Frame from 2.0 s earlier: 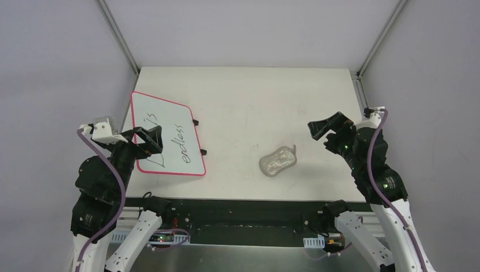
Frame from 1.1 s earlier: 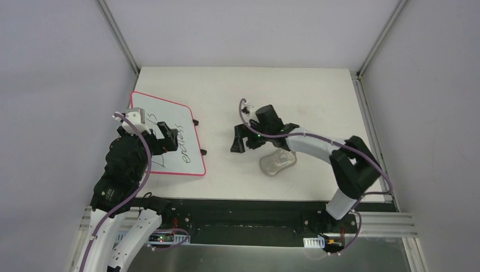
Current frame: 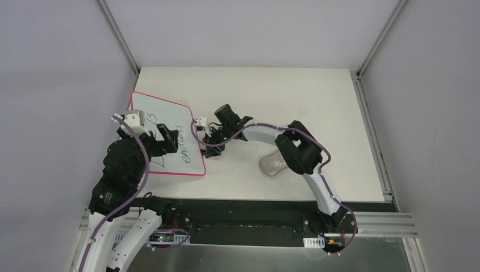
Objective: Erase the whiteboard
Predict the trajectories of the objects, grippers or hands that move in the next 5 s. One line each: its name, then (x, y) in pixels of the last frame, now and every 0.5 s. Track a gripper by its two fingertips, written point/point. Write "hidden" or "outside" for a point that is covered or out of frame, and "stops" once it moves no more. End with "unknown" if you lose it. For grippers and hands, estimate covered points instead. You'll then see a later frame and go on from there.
pink-framed whiteboard: (167, 136) (166, 136) (168, 137) (185, 140) (202, 144) (216, 141) stops
robot's left gripper: (151, 131)/(176, 130) (150, 131)/(175, 130) (149, 131)/(174, 130) (148, 131)/(173, 129) (159, 134)/(182, 131) (173, 141)/(194, 141) (176, 142)/(196, 141) (175, 143)/(191, 143) stops
robot's right gripper: (206, 156)/(206, 150) (203, 156)/(203, 154) (203, 157)/(203, 155) (221, 166)/(221, 164) (236, 172)/(237, 171) (247, 167)/(255, 161) (248, 157)/(265, 157) (287, 146)/(299, 164) (270, 142)/(283, 158) (272, 150)/(283, 163) (281, 163)/(281, 163)

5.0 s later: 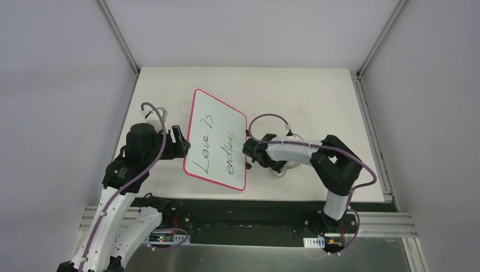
grey sponge: (286, 162) (279, 161) (235, 161) (212, 167) (210, 167) (200, 164) (201, 161) (205, 163) (201, 161) (212, 164) (213, 165)
robot's left gripper: (174, 143)/(189, 143) (175, 137)/(190, 136) (180, 144)/(190, 144) (186, 146)/(188, 146) (190, 144)/(191, 144) (190, 143)/(191, 143) (190, 143)/(191, 143) (190, 143)/(191, 143) (190, 143)/(191, 143) (189, 148)/(196, 148) (185, 149)/(197, 147)
robot's right gripper: (281, 163)/(281, 163) (273, 161)/(273, 161) (232, 167)/(232, 167) (210, 177)/(210, 177) (215, 179)/(215, 179) (209, 177)/(209, 177) (205, 171)/(205, 171) (204, 173)/(204, 173) (203, 172)/(204, 172) (213, 176)/(213, 176) (213, 178)/(213, 177)

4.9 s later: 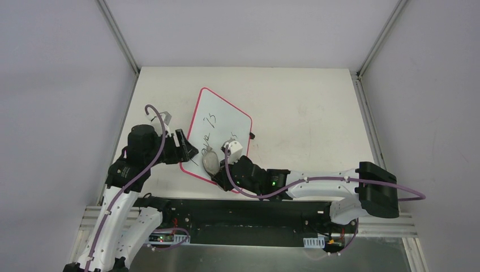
grey sponge: (213, 165) (213, 165) (212, 165) (196, 160) (201, 157) (198, 156) (197, 156) (202, 159) (204, 161) (197, 159) (189, 157)
robot's left gripper: (185, 150)/(198, 149) (190, 141)/(195, 140) (194, 139)/(194, 139) (195, 138)/(195, 138) (194, 140)/(194, 140) (193, 140)/(193, 140) (188, 145)/(197, 143) (184, 131)/(198, 123) (191, 128)/(194, 126) (194, 128)/(194, 128) (194, 130)/(194, 130)
robot's right gripper: (213, 177)/(213, 177) (213, 178)/(213, 178) (211, 178)/(211, 177) (190, 166)/(190, 166) (202, 167)/(202, 167) (192, 164)/(192, 164) (198, 169)/(199, 169) (203, 171)/(203, 171) (203, 172)/(204, 172) (195, 169)/(195, 169) (186, 164)/(186, 163)

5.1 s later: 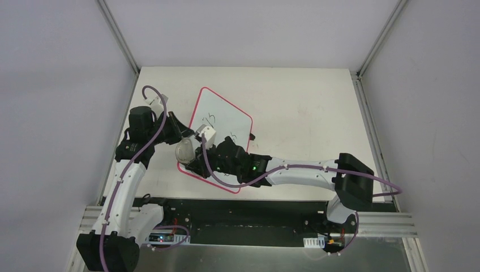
grey sponge: (188, 156) (200, 161) (186, 156) (198, 156) (189, 155) (194, 154) (202, 152) (204, 149) (198, 146) (197, 142) (199, 140)
robot's right gripper: (187, 165)/(188, 164) (201, 171)/(201, 170) (185, 164)/(185, 164) (201, 166)/(201, 166) (181, 164)/(181, 164) (203, 164)/(203, 164) (188, 159)/(188, 159) (202, 156)/(202, 156) (197, 152)/(198, 152) (198, 151)/(198, 151) (203, 150)/(204, 150)

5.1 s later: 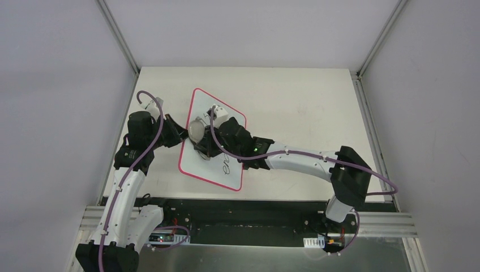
grey sponge: (199, 139) (205, 139) (211, 140) (204, 131) (209, 130) (199, 132) (205, 132) (202, 133) (205, 125) (202, 113) (212, 110)
robot's right gripper: (196, 147)/(196, 146) (201, 146)/(201, 146) (204, 147)/(205, 147) (204, 133)/(204, 133) (204, 134)/(204, 134) (197, 138)/(197, 138) (200, 136)/(200, 136) (201, 140)/(202, 140) (199, 132)/(199, 132) (201, 113)/(201, 113) (206, 114)/(207, 114)

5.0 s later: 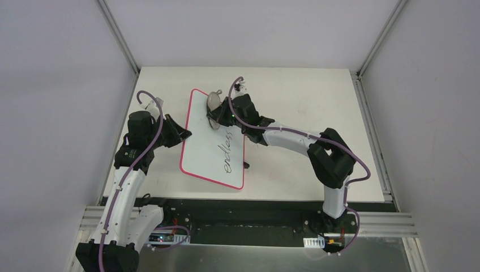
grey sponge: (214, 110) (203, 112) (212, 115) (202, 108) (207, 99) (212, 93) (214, 93) (212, 94) (220, 105) (207, 118) (235, 119)
robot's left gripper: (191, 132)/(192, 132) (191, 133)/(191, 132) (191, 133)/(192, 132) (191, 133)/(191, 133) (191, 133)/(192, 132) (192, 133)/(192, 133) (192, 133)/(193, 133) (192, 135)/(193, 135) (193, 134)/(194, 134) (184, 139)/(194, 135) (175, 143)/(192, 136)
robot's right gripper: (208, 114)/(208, 115) (191, 113)/(192, 114) (213, 121)/(214, 121) (186, 117)/(186, 117) (212, 101)/(212, 101) (207, 96)/(207, 96) (212, 96)/(212, 96) (206, 96)/(206, 96) (221, 109)/(221, 109) (203, 128)/(203, 128) (230, 127)/(230, 127)

